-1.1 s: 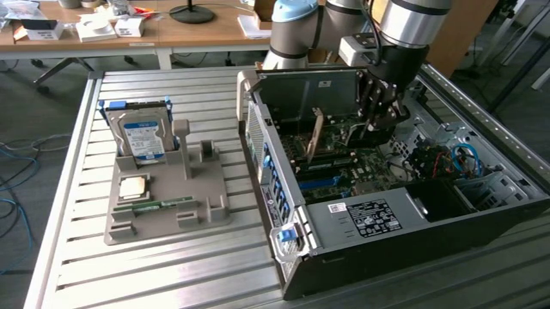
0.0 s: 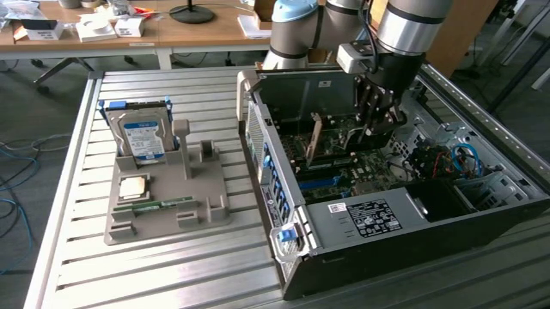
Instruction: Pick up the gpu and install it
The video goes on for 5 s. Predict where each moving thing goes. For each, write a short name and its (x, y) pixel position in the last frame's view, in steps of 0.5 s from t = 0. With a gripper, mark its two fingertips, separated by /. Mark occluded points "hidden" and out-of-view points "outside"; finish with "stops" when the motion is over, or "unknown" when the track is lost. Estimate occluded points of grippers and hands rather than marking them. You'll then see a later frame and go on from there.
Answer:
graphics card: (346, 142) (345, 142) (343, 143) (342, 144) (340, 145) (339, 146) (340, 147) (341, 149) stops
gripper: (359, 131)/(363, 138) (359, 132)/(363, 138) (356, 132)/(360, 139) (354, 133)/(358, 139) (352, 134)/(356, 140) (351, 136)/(355, 142) (352, 138)/(356, 144) stops

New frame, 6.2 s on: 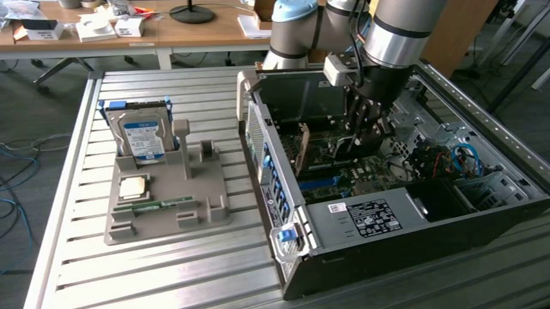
graphics card: (338, 151) (336, 152) (335, 153) (334, 154) (333, 155) (333, 156) (332, 157) (331, 158) (330, 159) stops
gripper: (349, 140)/(352, 146) (348, 141)/(352, 147) (346, 142)/(349, 148) (345, 143)/(349, 149) (345, 144)/(348, 150) (344, 146)/(347, 152) (344, 146)/(347, 153) (343, 148)/(346, 154) stops

